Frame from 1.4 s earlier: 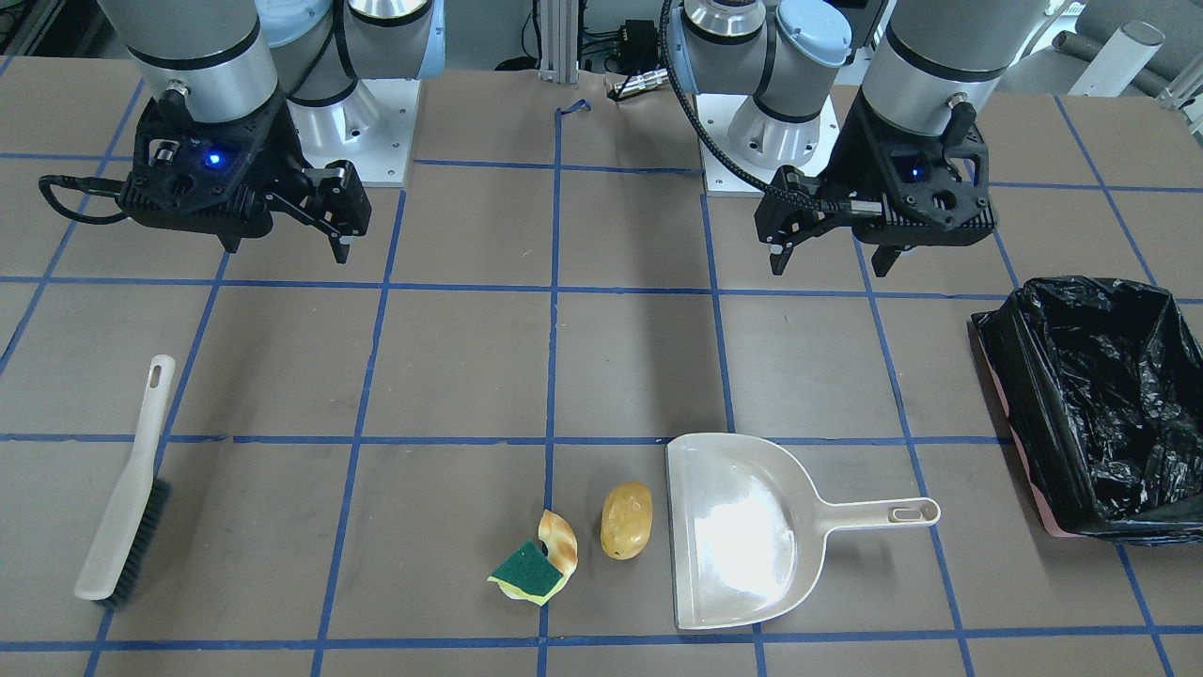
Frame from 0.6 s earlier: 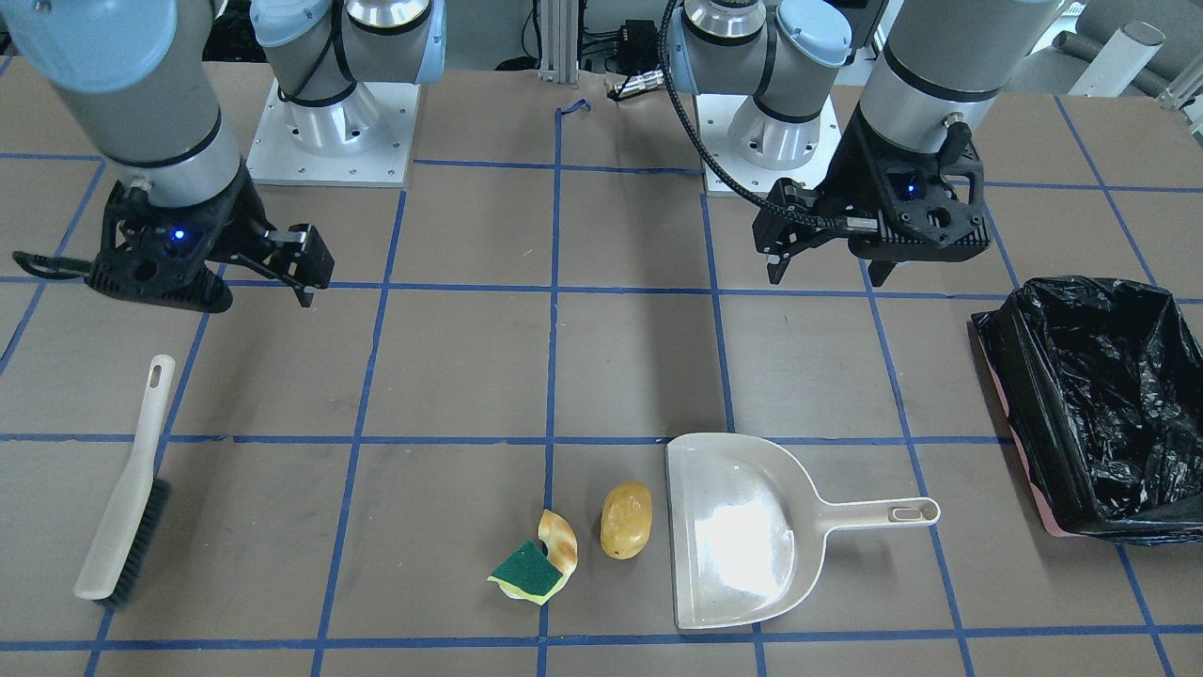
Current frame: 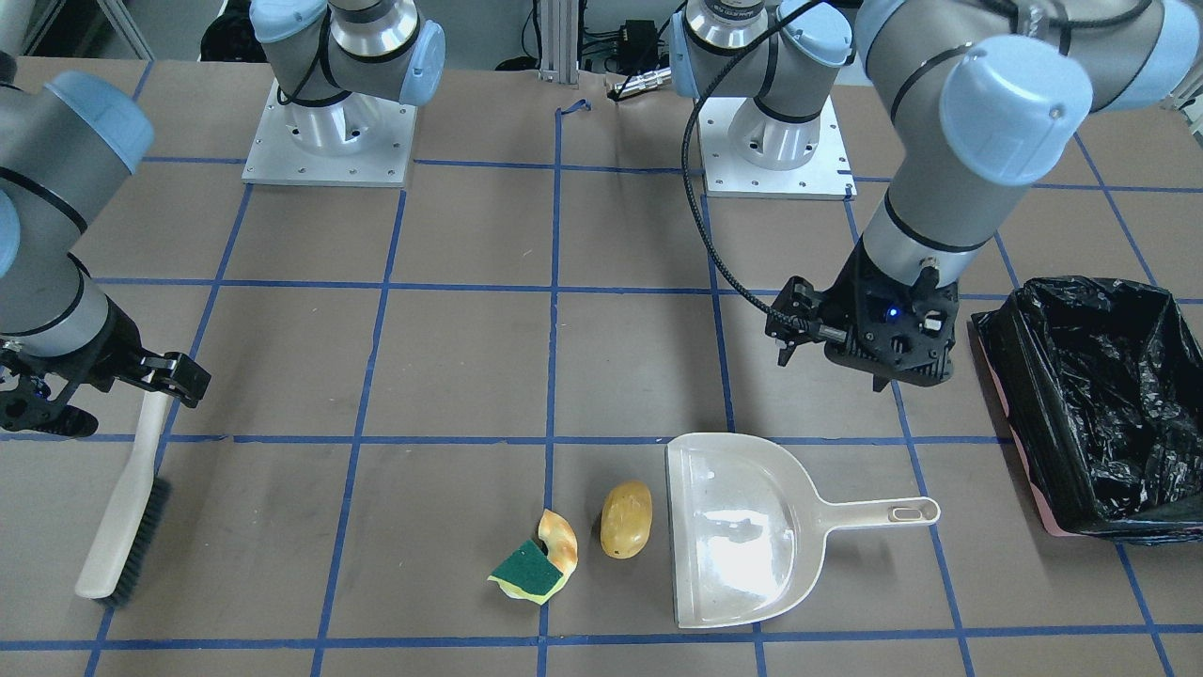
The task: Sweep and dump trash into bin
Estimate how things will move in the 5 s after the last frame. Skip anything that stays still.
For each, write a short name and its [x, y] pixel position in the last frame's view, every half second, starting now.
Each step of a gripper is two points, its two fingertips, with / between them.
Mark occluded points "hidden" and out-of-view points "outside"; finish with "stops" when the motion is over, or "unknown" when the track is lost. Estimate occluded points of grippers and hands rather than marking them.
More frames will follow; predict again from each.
white hand brush: [128, 493] [128, 493] [128, 493] [136, 494] [174, 502] [213, 509] [314, 521] [436, 534] [480, 533] [514, 526] [544, 518]
green and yellow sponge: [528, 574] [528, 574] [528, 574] [528, 574] [528, 574] [528, 574] [528, 574] [529, 574] [540, 574] [563, 569] [593, 562]
curved croissant: [556, 549] [556, 549] [556, 549] [556, 549] [556, 549] [556, 549] [556, 549] [556, 549] [558, 549] [575, 544] [600, 536]
robot's left gripper: [869, 383]/[783, 360] [843, 487]/[788, 427] [884, 547]/[849, 477] [887, 558]/[863, 484] [880, 554]/[860, 481] [878, 546]/[859, 476] [880, 539]/[867, 495] [878, 531]/[870, 505] [875, 531]/[868, 505] [883, 533]/[877, 507] [885, 532]/[878, 506]
robot's right gripper: [200, 403]/[120, 389] [182, 423]/[113, 409] [186, 425]/[120, 413] [182, 424]/[137, 417] [171, 422]/[150, 419] [221, 431]/[198, 431] [387, 434]/[365, 435] [465, 449]/[444, 449] [507, 450]/[486, 448] [540, 444]/[520, 442] [568, 437]/[548, 434]

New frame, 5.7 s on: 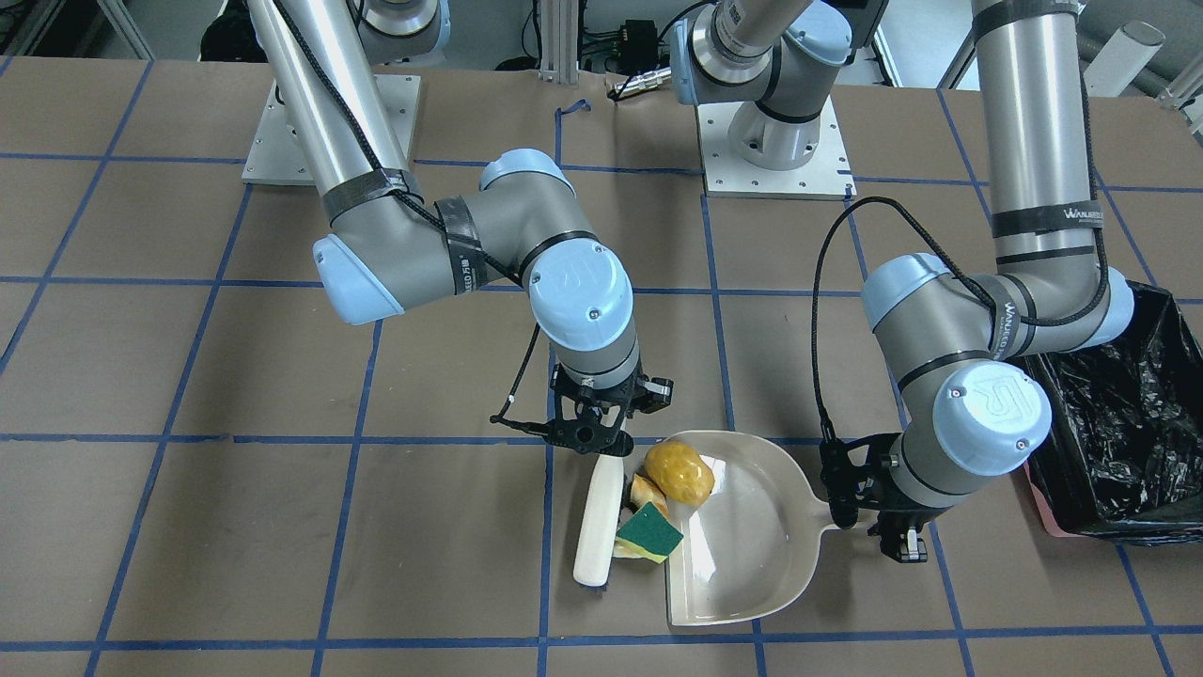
white hand brush: [601, 487] [654, 467] [644, 466] [626, 469] [610, 472] [599, 477] [588, 483] [620, 468] [658, 451] [649, 464] [578, 488]
green and yellow sponge: [649, 534] [698, 534] [726, 533] [753, 533] [769, 532] stops
yellow-brown potato: [679, 472] [709, 465] [719, 469] [727, 474] [731, 478] [731, 478] [731, 478] [738, 481] [746, 484] stops
curved croissant: [645, 510] [646, 508] [654, 509] [662, 511] [667, 512] [667, 512] [667, 512] [682, 517] [699, 523] stops
robot's right gripper: [629, 409]/[610, 406] [683, 390]/[663, 387] [725, 370]/[705, 367] [708, 370]/[688, 368] [618, 394]/[597, 393] [599, 411]/[579, 410] [605, 410]/[586, 408] [652, 395]/[633, 392] [689, 375]/[670, 372] [716, 373]/[696, 369] [611, 397]/[589, 393]

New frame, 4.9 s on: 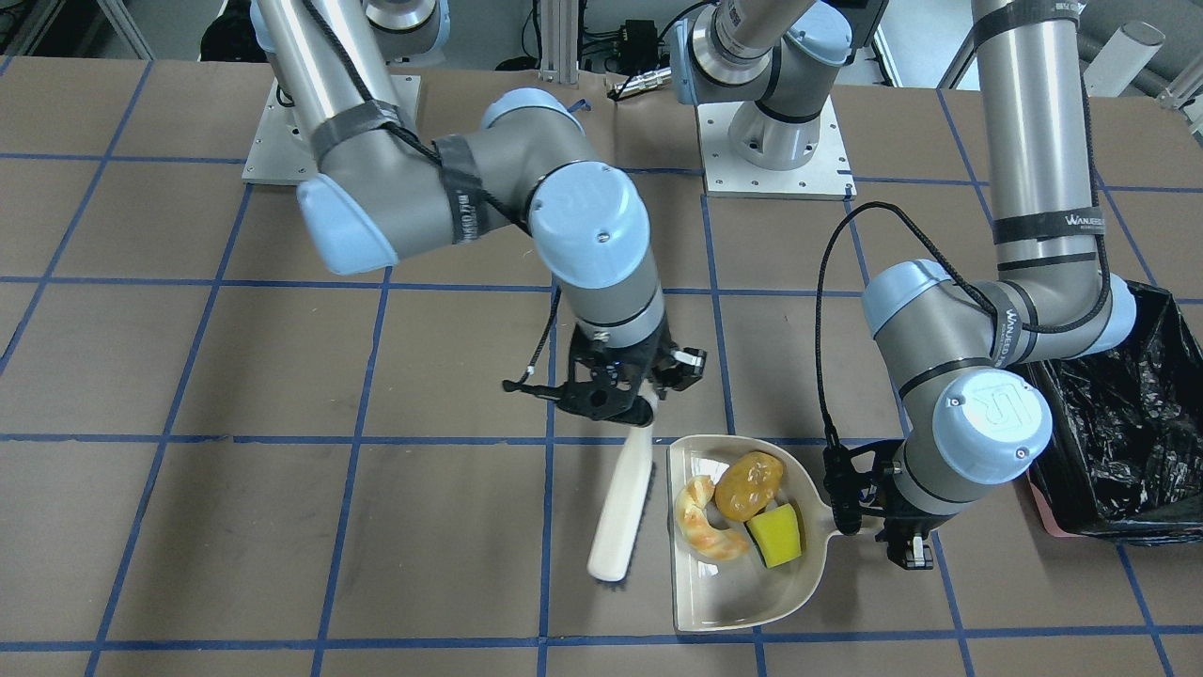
white hand brush: [624, 485] [452, 494] [280, 504] [108, 513] [110, 510] [117, 508] [117, 508] [118, 506] [121, 505] [125, 504] [130, 499]
white dustpan: [765, 532] [773, 514] [781, 497] [789, 479] [936, 395] [1069, 351] [1165, 344] hidden hidden hidden hidden
green and yellow sponge: [774, 536] [783, 521] [792, 505] [800, 490] [952, 409] [1092, 360] [1196, 344] hidden hidden [1128, 397] hidden
yellow-brown potato: [748, 485] [757, 469] [765, 452] [774, 435] [923, 356] [1061, 312] [1165, 306] [1188, 325] [1199, 335] hidden hidden
curved croissant: [705, 525] [713, 507] [721, 490] [729, 473] [882, 391] [1023, 347] [1132, 343] [1158, 361] [1138, 363] [1072, 349] hidden
robot's left gripper: [881, 537]/[876, 511] [879, 538]/[873, 511] [876, 535]/[870, 508] [908, 499]/[902, 472] [1044, 419]/[1036, 392] outside/[1193, 322] outside outside outside outside outside
robot's right gripper: [663, 389]/[642, 386] [408, 429]/[384, 427] [164, 454]/[142, 453] [142, 439]/[121, 439] [161, 437]/[140, 436] [160, 436]/[139, 435] [160, 434]/[139, 433] [163, 434]/[142, 434] stops

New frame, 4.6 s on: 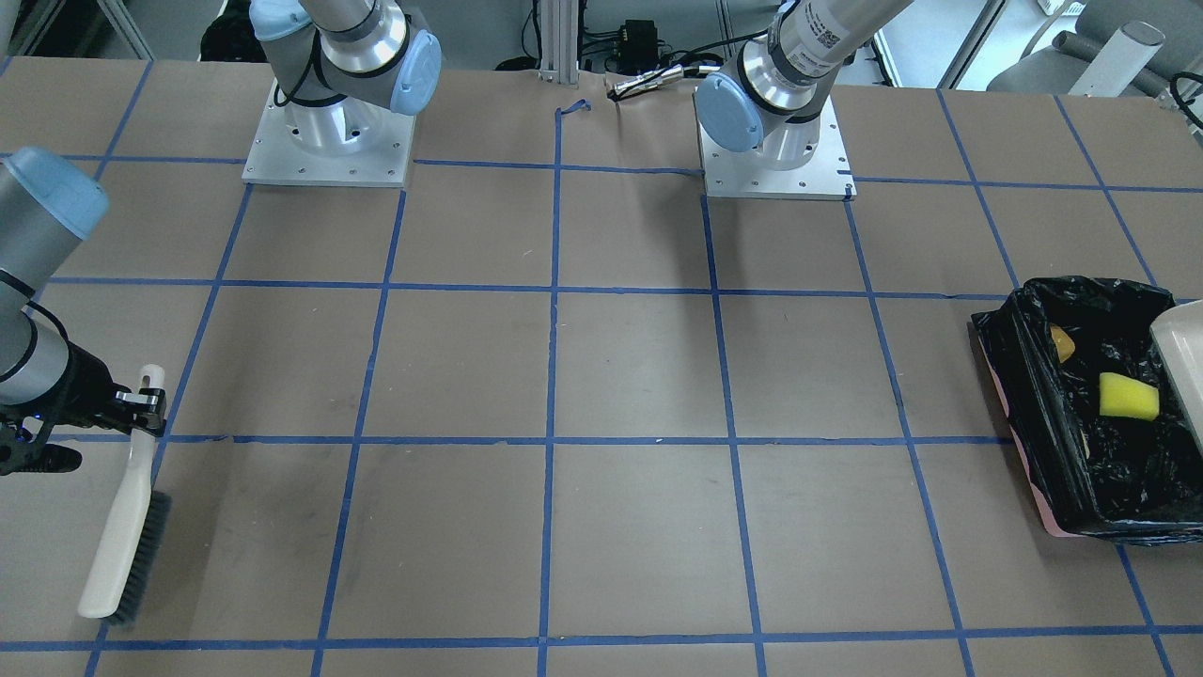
white dustpan: hidden hidden [1107, 412] [959, 460] [843, 515] [783, 548] stops
robot's left gripper: outside outside outside [1111, 485]/[1102, 454] [960, 547]/[957, 518] [909, 581]/[906, 552] [891, 571]/[890, 543] [896, 566]/[895, 538] [899, 569]/[896, 541] [897, 569]/[893, 538] [896, 565]/[892, 532]
robot's right gripper: [168, 433]/[147, 434] [170, 434]/[149, 434] [173, 434]/[141, 434] [170, 435]/[108, 435] [161, 402]/[71, 404] [266, 278]/[162, 282] [306, 218]/[203, 224] [322, 222]/[225, 229] stops

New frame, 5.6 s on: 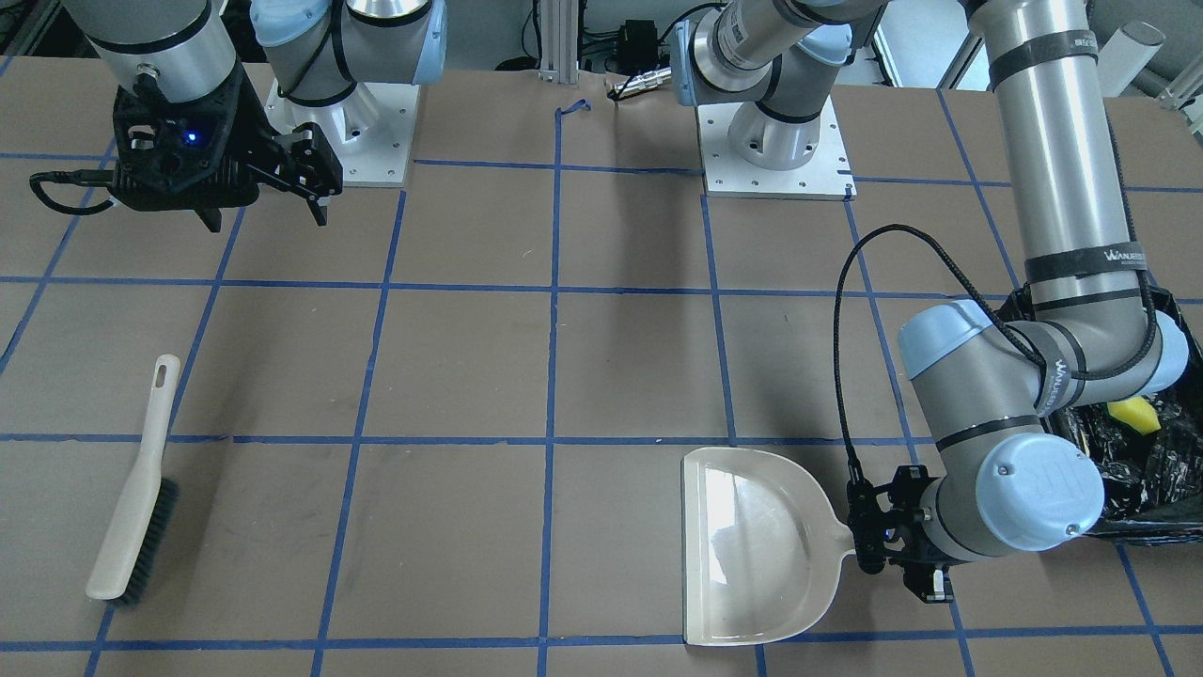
robot's left gripper: [895, 559]/[889, 525] [908, 545]/[897, 502] [916, 463]/[886, 424] [881, 406]/[809, 374] [837, 355]/[746, 343] [838, 317]/[747, 310] [855, 290]/[765, 295] [859, 267]/[767, 271] [869, 252]/[778, 258] [907, 254]/[817, 265] [904, 253]/[815, 264]
robot's right gripper: [324, 225]/[228, 232] [324, 226]/[228, 233] [325, 228]/[229, 234] [323, 232]/[227, 239] [317, 241]/[218, 247] [314, 251]/[213, 258] [316, 252]/[217, 258] stops

